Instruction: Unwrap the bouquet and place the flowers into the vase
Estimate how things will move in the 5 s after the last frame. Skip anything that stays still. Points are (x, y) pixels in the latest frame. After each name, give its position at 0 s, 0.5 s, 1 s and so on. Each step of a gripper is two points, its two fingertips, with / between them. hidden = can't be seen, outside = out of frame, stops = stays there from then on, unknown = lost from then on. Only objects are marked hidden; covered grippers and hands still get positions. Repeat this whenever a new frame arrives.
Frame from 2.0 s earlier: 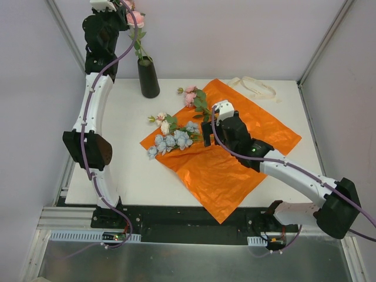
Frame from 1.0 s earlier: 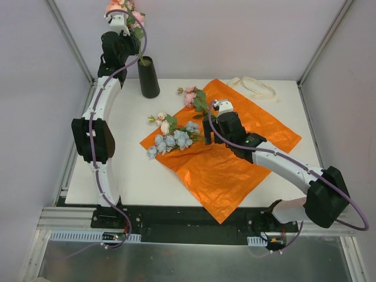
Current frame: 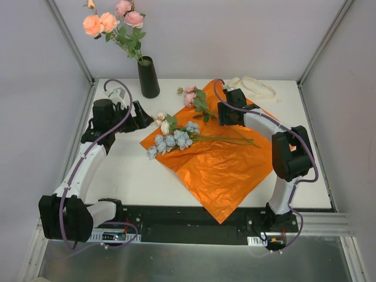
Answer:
pink rose stem: (213, 113) (213, 113) (213, 113) (220, 115) (199, 108) (183, 107) (181, 105) (167, 83) (139, 45) (123, 25) (128, 43)
robot's left gripper: (136, 122)/(153, 118) (136, 131)/(152, 127) (138, 132)/(154, 128) (138, 134)/(154, 129) (149, 117)/(161, 111) (174, 106)/(181, 102) (181, 103)/(182, 103) (166, 78)/(167, 78) (128, 16)/(129, 16) (121, 11)/(122, 11) (130, 42)/(135, 42)
robot's right gripper: (221, 123)/(231, 122) (222, 127)/(229, 125) (222, 126)/(227, 125) (223, 125)/(224, 125) (210, 117)/(211, 116) (188, 125)/(189, 124) (185, 129)/(186, 128) (180, 133)/(195, 126) (183, 136)/(200, 128) (188, 138)/(205, 130) (196, 137)/(213, 129)

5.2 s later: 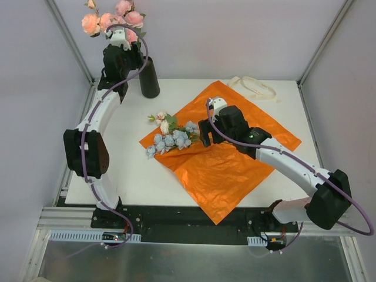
blue flower stem: (194, 140) (194, 140) (194, 140) (194, 140) (195, 137) (198, 124) (197, 124) (195, 126) (189, 132) (187, 129) (185, 126)
white rose stem: (196, 130) (196, 130) (196, 130) (196, 130) (198, 128) (206, 121) stops
cream ribbon: (253, 89) (253, 89) (253, 89) (253, 89) (255, 90) (265, 92) stops
robot's left gripper: (129, 54)/(142, 53) (129, 84)/(148, 81) (139, 135)/(155, 130) (139, 137)/(156, 132) (141, 132)/(157, 126) (141, 132)/(156, 125) (143, 129)/(157, 123) (152, 120)/(163, 112) (167, 141)/(178, 128) (182, 142)/(191, 130) (187, 137)/(194, 125)
robot's right gripper: (201, 137)/(217, 129) (213, 135)/(222, 131) (219, 142)/(225, 137) (226, 142)/(230, 138) (225, 142)/(227, 139) (225, 139)/(225, 138) (224, 135)/(225, 134) (220, 131)/(221, 130) (211, 145)/(212, 144) stops

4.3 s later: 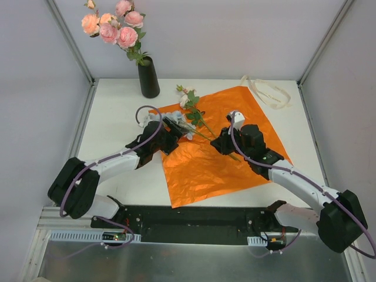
blue flower stem: (188, 130) (186, 127) (184, 123) (175, 100) (158, 44) (146, 15) (145, 10) (144, 16) (140, 13) (138, 19) (138, 38)
robot's left gripper: (178, 143)/(187, 130) (186, 137)/(193, 125) (191, 129)/(193, 126) (188, 106)/(189, 106) (154, 40)/(155, 40) (147, 12)/(148, 12) (142, 3)/(143, 3) (143, 12)/(144, 12) (139, 5)/(140, 5) (138, 11)/(139, 11) (139, 49)/(145, 49)
robot's right gripper: (211, 142)/(212, 142) (210, 146)/(211, 146) (207, 147)/(208, 147) (200, 151)/(211, 145) (202, 141)/(218, 135) (194, 135)/(210, 129) (190, 139)/(206, 133) (190, 139)/(205, 133) (189, 139)/(205, 133) (189, 138)/(204, 132) (187, 124)/(204, 121)

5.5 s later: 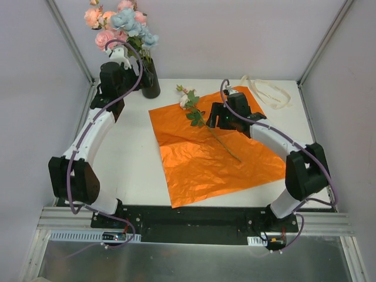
white rose stem: (205, 122) (205, 122) (205, 122) (204, 120) (202, 115) (200, 109) (189, 109) (186, 117) (176, 86) (157, 39) (145, 17)
robot's left gripper: (133, 77)/(152, 74) (146, 121)/(162, 117) (145, 130)/(161, 126) (145, 131)/(161, 127) (145, 133)/(160, 127) (157, 122)/(169, 114) (178, 112)/(186, 106) (186, 110)/(186, 109) (181, 87)/(181, 87) (159, 35)/(160, 35) (148, 3)/(149, 4)
robot's right gripper: (207, 124)/(220, 125) (213, 126)/(218, 126) (214, 129)/(220, 129) (213, 137)/(217, 137) (213, 136)/(213, 136) (208, 126)/(208, 126) (197, 131)/(197, 131) (192, 138)/(193, 138) (189, 132)/(208, 128) (195, 130)/(215, 126) (197, 127)/(217, 122)

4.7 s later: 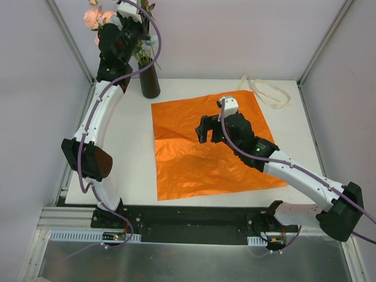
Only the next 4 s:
white rose stem: (146, 19) (144, 16) (142, 15) (143, 20) (149, 37) (155, 50) (157, 56) stops
robot's left gripper: (149, 10)/(150, 11) (146, 6)/(147, 7) (139, 1)/(140, 1) (142, 13)/(143, 13) (147, 31)/(148, 31) (143, 52)/(156, 55) (137, 66)/(158, 70) (134, 97)/(154, 100) (140, 124)/(157, 126)
robot's right gripper: (197, 129)/(216, 124) (197, 126)/(217, 120) (198, 126)/(218, 119) (201, 123)/(221, 116) (203, 123)/(224, 115) (203, 124)/(224, 117) (203, 131)/(223, 128) (215, 129)/(236, 132) (223, 129)/(244, 134)

